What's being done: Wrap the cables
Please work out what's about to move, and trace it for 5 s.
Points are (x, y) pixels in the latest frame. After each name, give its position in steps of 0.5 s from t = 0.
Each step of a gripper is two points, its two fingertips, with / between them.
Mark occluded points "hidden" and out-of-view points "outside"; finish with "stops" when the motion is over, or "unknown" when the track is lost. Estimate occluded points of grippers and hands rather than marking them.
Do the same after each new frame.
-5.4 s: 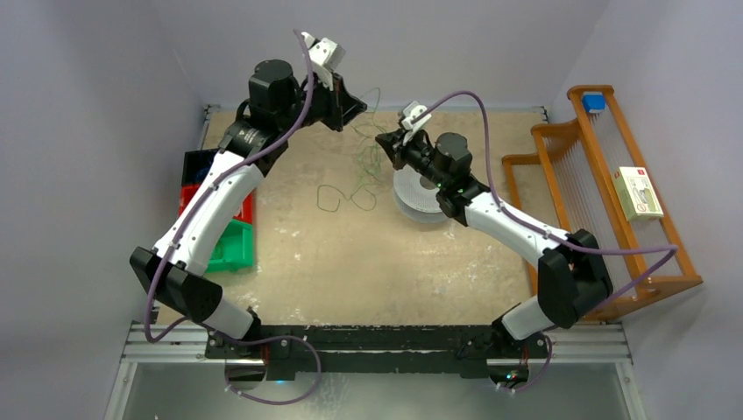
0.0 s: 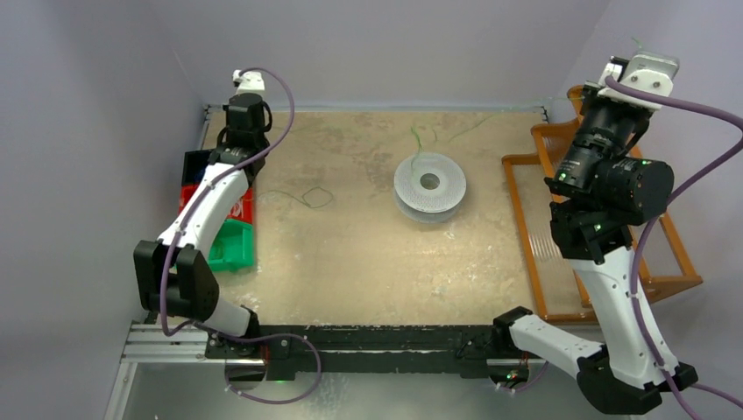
thin green cable: (416, 144) (419, 145) (421, 147) (424, 148) (427, 149) (430, 151) (433, 152) (436, 154) (439, 155) (442, 157) (445, 158)
robot's left gripper: (233, 124)/(235, 124) (250, 135)/(273, 139) (330, 121)/(351, 145) (385, 155)/(401, 184) (399, 167)/(415, 193) (417, 167)/(433, 191) (431, 174)/(443, 197) (430, 173)/(442, 195) (444, 186)/(449, 200) (445, 194)/(446, 195) (439, 181)/(443, 191)
robot's right gripper: (639, 50)/(639, 50) (644, 47)/(644, 47) (500, 67)/(500, 66) (506, 52)/(507, 52) (520, 37)/(521, 37) (527, 37)/(527, 37) (547, 30)/(547, 30) (551, 31)/(552, 31) (551, 32)/(551, 32) (545, 47)/(545, 47) (521, 68)/(521, 68)

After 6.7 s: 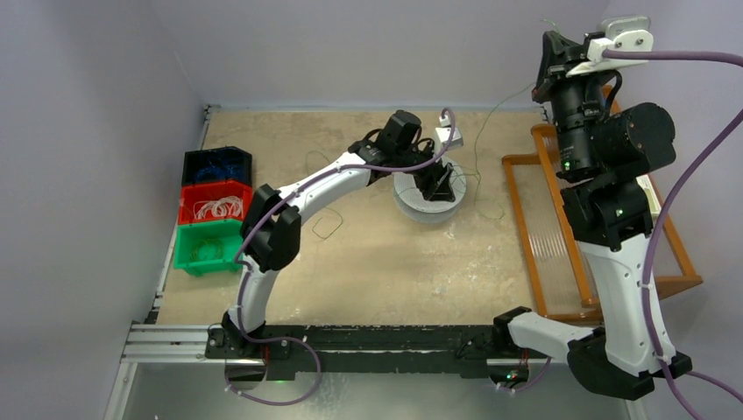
thin green cable: (447, 172) (447, 172) (447, 172) (427, 167) (404, 163) (387, 165) (377, 165) (374, 164) (372, 163) stops
robot's left gripper: (449, 181)/(455, 199) (452, 182)/(456, 193) (456, 191)/(457, 194) (451, 181)/(452, 182) (434, 147)/(435, 148) (418, 142)/(418, 142) (410, 131)/(411, 132) (404, 133)/(404, 133) (410, 163)/(410, 163) (401, 187)/(402, 188) (369, 160)/(370, 161)
robot's right gripper: (553, 29)/(553, 29) (548, 32)/(548, 32) (547, 32)/(547, 32) (522, 62)/(522, 62) (457, 119)/(457, 119) (449, 170)/(449, 170) (460, 174)/(460, 174) (492, 163)/(492, 163) (496, 100)/(496, 100) (529, 38)/(529, 38) (587, 50)/(587, 50)

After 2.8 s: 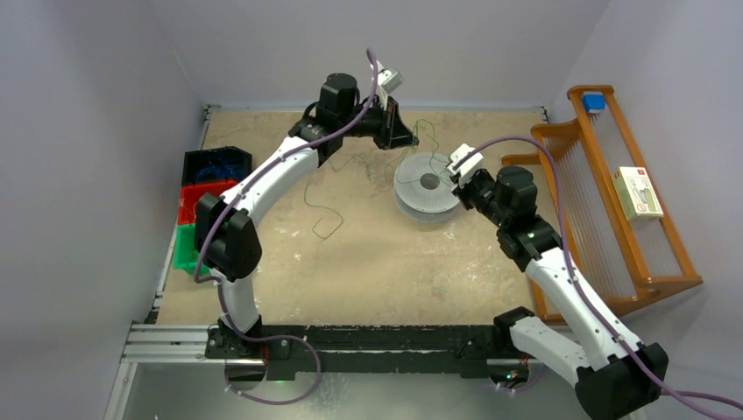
thin green cable: (378, 166) (376, 165) (373, 164) (370, 163) (368, 161) (365, 160) (362, 159) (360, 158) (357, 157) stops
robot's left gripper: (418, 140)/(418, 140) (403, 128)/(403, 128) (405, 145)/(405, 145) (409, 179)/(410, 180) (392, 183)/(392, 184) (328, 128)/(329, 129) (304, 119)/(306, 119) (264, 114)/(266, 114) (241, 110)/(242, 110) (201, 100)/(202, 100) (205, 88)/(206, 88)
robot's right gripper: (452, 174)/(452, 174) (482, 168)/(482, 168) (491, 133)/(492, 133) (508, 65)/(508, 65) (555, 29)/(555, 29) (592, 70)/(593, 70) (604, 83)/(604, 83) (622, 86)/(622, 86) (629, 92)/(629, 92) (650, 104)/(650, 104) (640, 118)/(641, 118)

